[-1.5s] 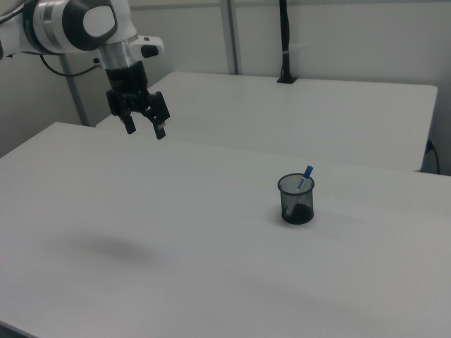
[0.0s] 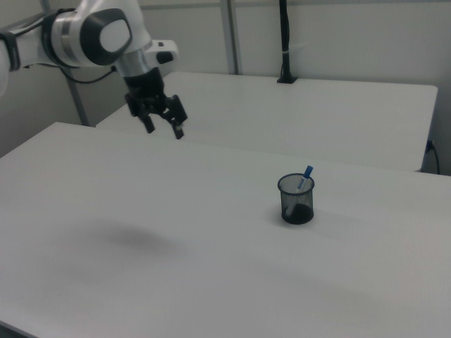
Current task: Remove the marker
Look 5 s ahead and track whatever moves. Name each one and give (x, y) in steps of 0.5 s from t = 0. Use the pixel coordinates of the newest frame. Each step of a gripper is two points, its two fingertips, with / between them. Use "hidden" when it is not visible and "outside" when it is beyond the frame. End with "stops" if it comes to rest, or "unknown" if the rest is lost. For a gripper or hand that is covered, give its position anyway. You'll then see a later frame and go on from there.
blue and white marker: (299, 191) (299, 191) (299, 191) (299, 191) (298, 191) (298, 191) (298, 187) (297, 166) (283, 150) (251, 168) (243, 186)
gripper: (180, 137)/(154, 132) (239, 143)/(213, 135) (304, 158)/(278, 146) (328, 173)/(304, 158) (323, 174)/(306, 163) (312, 174)/(304, 169) (311, 172)/(306, 169) (315, 148)/(311, 145) (299, 122)/(294, 120) (258, 150)/(253, 149) (238, 178)/(232, 177)

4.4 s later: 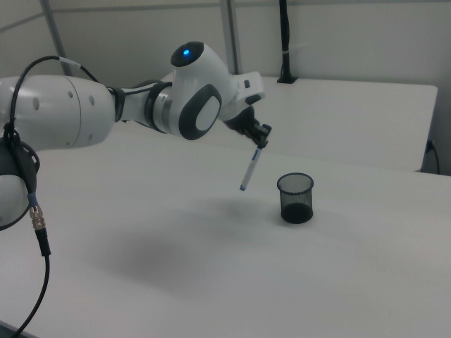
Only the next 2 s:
blue and white marker: (253, 165) (245, 183) (236, 200) (234, 209) (235, 209)
gripper: (267, 143)/(262, 142) (238, 176)/(233, 175) (233, 174)/(211, 171) (187, 149)/(160, 145) (150, 136)/(121, 132)

